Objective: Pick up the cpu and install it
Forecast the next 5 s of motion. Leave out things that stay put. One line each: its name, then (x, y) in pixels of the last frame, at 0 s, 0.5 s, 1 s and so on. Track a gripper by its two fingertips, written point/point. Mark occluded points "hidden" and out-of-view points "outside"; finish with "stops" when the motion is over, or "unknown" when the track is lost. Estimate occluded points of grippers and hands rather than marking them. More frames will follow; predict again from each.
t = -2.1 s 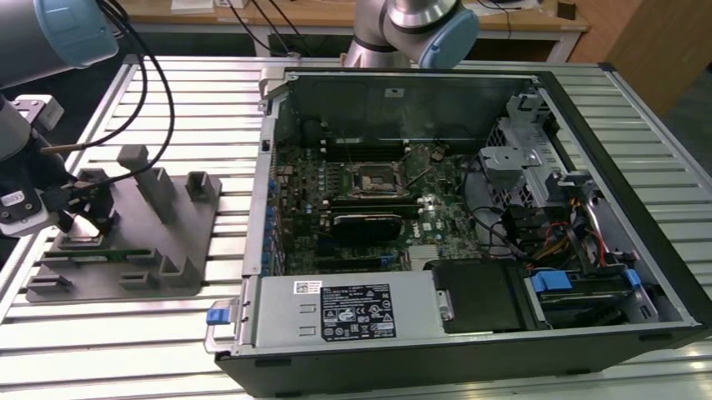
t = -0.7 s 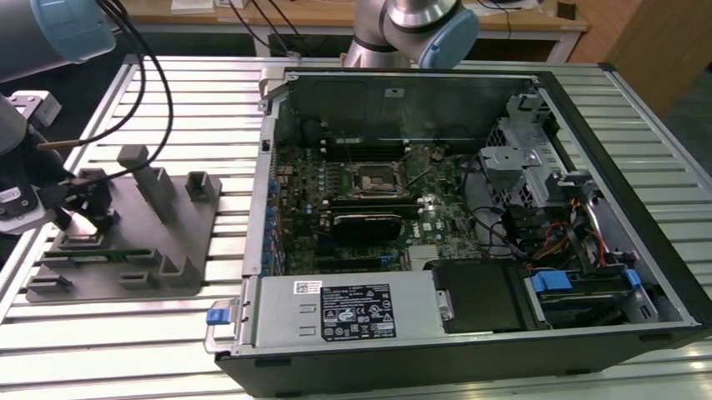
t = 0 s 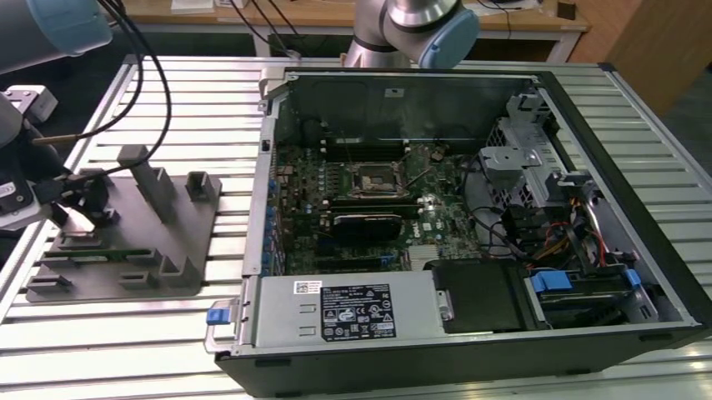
silver square CPU: (78, 222) (75, 219) (72, 216) (70, 213) (67, 210) (65, 208) (63, 206) (61, 205) (60, 203) (58, 200) (56, 198)
gripper: (102, 222)/(70, 222) (99, 219)/(67, 219) (97, 216)/(64, 216) (95, 214)/(62, 214) (91, 210)/(58, 210) (90, 209)/(57, 209) (89, 207)/(56, 207) (87, 206)/(54, 206) (85, 203)/(51, 203) (83, 201)/(49, 201) (82, 199)/(47, 199)

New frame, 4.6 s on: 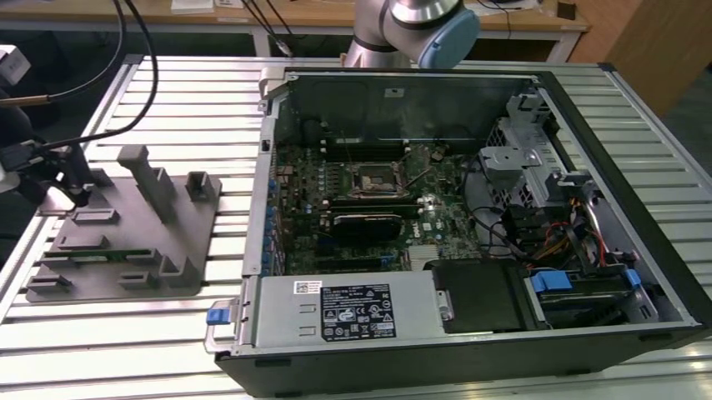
silver square CPU: (58, 200) (55, 198) (54, 196) (52, 194) (50, 192) (48, 190) (45, 187) (43, 185) (41, 182) (38, 180) (36, 177)
gripper: (83, 200)/(49, 200) (81, 199)/(47, 199) (80, 197)/(46, 197) (79, 196)/(44, 196) (77, 194)/(42, 194) (75, 192)/(40, 192) (72, 188)/(36, 188) (70, 185)/(33, 185) (67, 182)/(31, 183) (66, 180)/(29, 181) (64, 178)/(27, 178)

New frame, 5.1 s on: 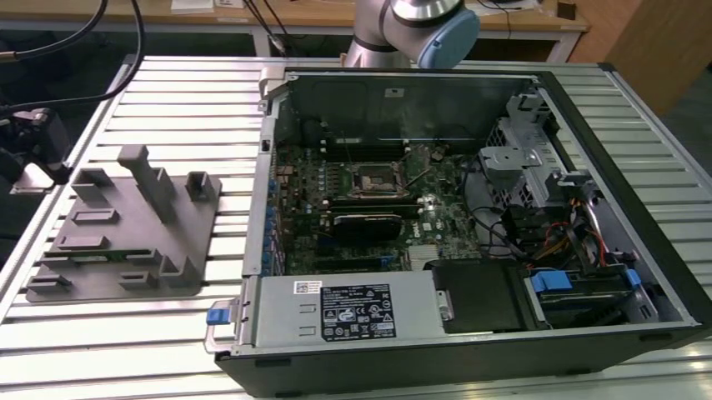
silver square CPU: (36, 177) (35, 176) (33, 174) (31, 170) (28, 166) (25, 163) (22, 159) (19, 155) (16, 151) (12, 147) (8, 141)
gripper: (63, 178)/(26, 178) (63, 177)/(25, 177) (63, 177)/(25, 177) (65, 177)/(28, 177) (62, 173)/(25, 173) (57, 166)/(19, 166) (53, 161)/(14, 161) (49, 156)/(10, 156) (46, 152)/(6, 152) (43, 148)/(3, 148) (39, 143)/outside

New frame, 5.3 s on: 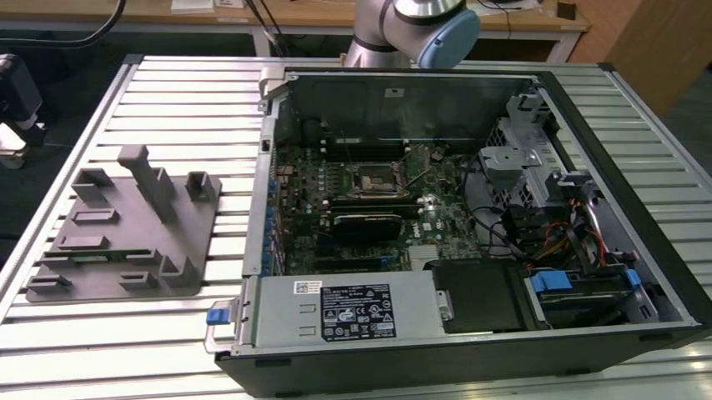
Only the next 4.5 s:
silver square CPU: (7, 139) (4, 135) (2, 131) (1, 127) (0, 123) (0, 119) (0, 116) stops
gripper: (37, 141)/outside (34, 137)/outside (31, 132)/outside (28, 128)/outside (25, 124)/outside (22, 120)/outside (19, 116)/outside stops

